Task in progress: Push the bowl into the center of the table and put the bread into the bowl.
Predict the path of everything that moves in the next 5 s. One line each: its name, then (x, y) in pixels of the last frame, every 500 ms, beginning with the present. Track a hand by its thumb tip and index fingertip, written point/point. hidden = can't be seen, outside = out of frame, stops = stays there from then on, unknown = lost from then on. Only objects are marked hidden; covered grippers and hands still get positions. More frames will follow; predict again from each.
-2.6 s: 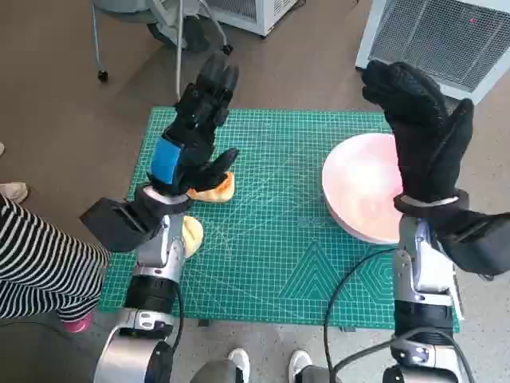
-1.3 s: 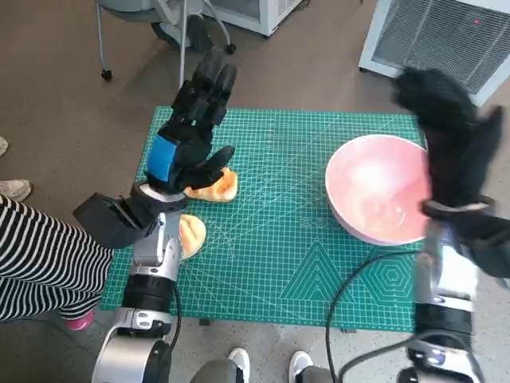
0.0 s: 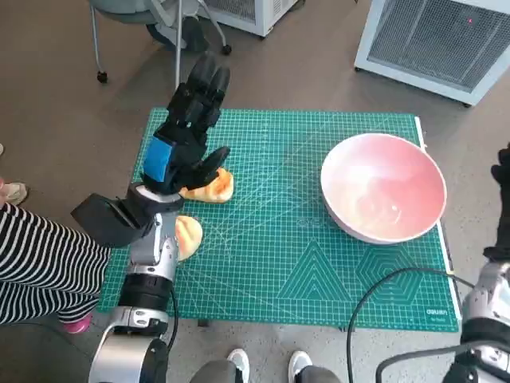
pink bowl: (384, 189) (384, 189) (384, 189) (361, 191) (342, 193) (324, 192) (306, 190) stops
hand on the left: (227, 149)/(226, 69) (223, 148)/(220, 68) (218, 147)/(214, 66) (218, 147)/(214, 66) (218, 147)/(213, 65) (217, 147)/(212, 65) (217, 147)/(213, 67) (219, 150)/(214, 69) (225, 150)/(219, 70) (239, 150)/(234, 62) (250, 150)/(250, 50)
hand on the right: (508, 166)/(508, 144) (508, 161)/(491, 142) (508, 156)/(472, 141) (473, 146)/(433, 136) (442, 138)/(403, 132) (425, 132)/(385, 126) (413, 122)/(372, 116) (419, 113)/(379, 107) (465, 88)/(416, 69) (478, 97)/(416, 64) (469, 105)/(400, 69)

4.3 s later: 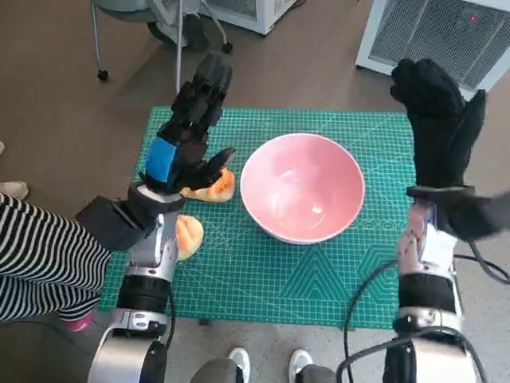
hand on the left: (233, 150)/(227, 68) (248, 149)/(245, 54) (253, 152)/(258, 45) (223, 155)/(235, 61) (193, 158)/(211, 77) (186, 175)/(214, 106) (192, 190)/(226, 132) (195, 195)/(229, 143) (197, 201)/(228, 153) (199, 207)/(227, 163) (201, 207)/(228, 165)
hand on the right: (482, 91)/(425, 61) (471, 107)/(402, 70) (465, 103)/(395, 68) (465, 104)/(396, 69) (465, 104)/(396, 70) (467, 105)/(397, 70) (468, 104)/(399, 70) (469, 105)/(401, 71) (469, 107)/(402, 73) stops

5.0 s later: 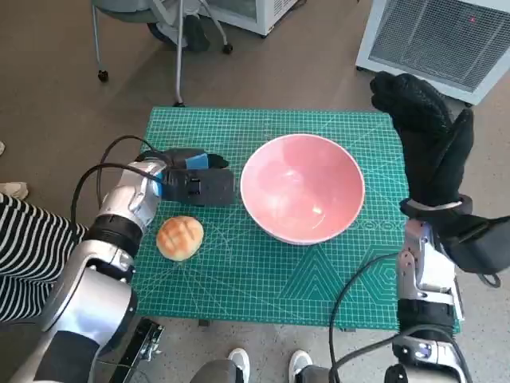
oblong striped bread: hidden hidden (200, 184) (203, 167) (223, 124) (261, 119) (290, 152) (299, 175) (298, 188) (296, 193) (296, 193)
hand on the left: (201, 207)/(228, 165) (201, 206)/(224, 168) (201, 205)/(221, 170) (202, 189)/(223, 153) (217, 147)/(247, 105) (248, 141)/(289, 100) (276, 170)/(317, 137) (286, 189)/(324, 161) (282, 193)/(327, 159) (264, 181)/(317, 134) (217, 176)/(272, 110)
hand on the right: (469, 110)/(402, 76) (469, 110)/(402, 76) (469, 109)/(402, 76) (471, 110)/(404, 76) (472, 110)/(404, 76) (473, 111)/(405, 77) (474, 112)/(407, 77) (477, 113)/(410, 78) (481, 116)/(414, 79) stops

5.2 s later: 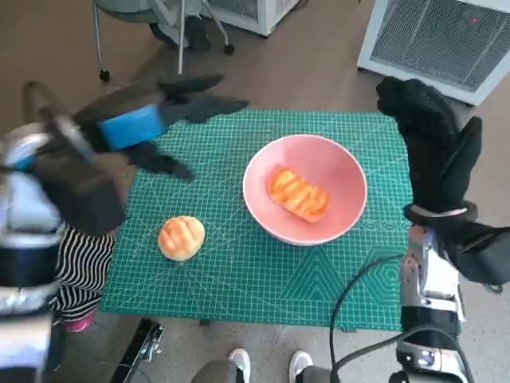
round bread bun: (180, 237) (180, 237) (180, 237) (180, 237) (180, 237) (182, 234) (183, 227) (181, 205) (185, 160) (248, 146) (278, 165)
hand on the left: (193, 177)/(248, 104) (158, 206)/(211, 137) (150, 237)/(206, 175) (157, 255)/(210, 199) (170, 259)/(217, 213) (176, 258)/(217, 220) (178, 249)/(212, 223) (177, 227)/(210, 203) (182, 185)/(216, 156) (242, 173)/(280, 142) (272, 188)/(308, 163)

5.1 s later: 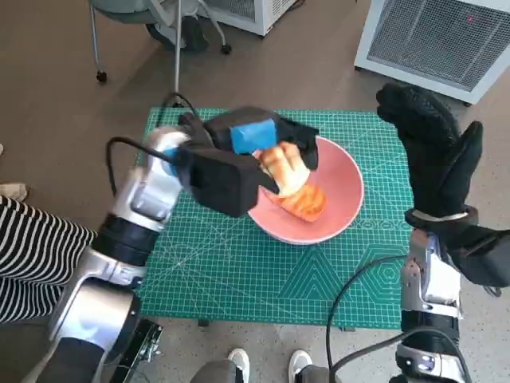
round bread bun: (284, 168) (291, 187) (288, 213) stops
hand on the left: (278, 191)/(314, 167) (280, 200)/(331, 160) (281, 188)/(332, 120) (277, 165)/(307, 71) (270, 155)/(274, 54) (263, 157)/(263, 61) (257, 158)/(252, 68) (252, 161)/(244, 75) (250, 161)/(239, 77) stops
hand on the right: (478, 123)/(413, 88) (487, 124)/(421, 87) (488, 123)/(421, 86) (487, 121)/(418, 83) (482, 120)/(414, 81) (473, 118)/(407, 80) (465, 116)/(401, 78) (458, 115)/(396, 79) (455, 111)/(393, 76) (448, 109)/(387, 76) (436, 110)/(377, 79)

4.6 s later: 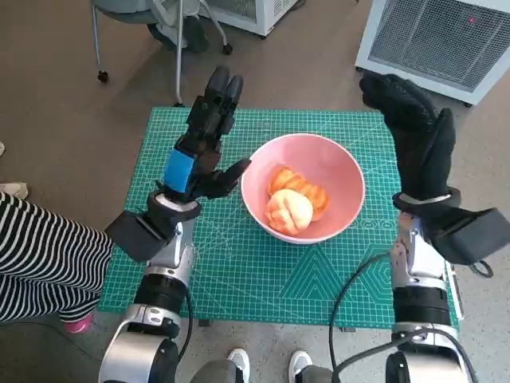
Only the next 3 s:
hand on the right: (447, 109)/(386, 77) (434, 110)/(375, 80) (423, 111)/(365, 82) (420, 111)/(362, 83) stops

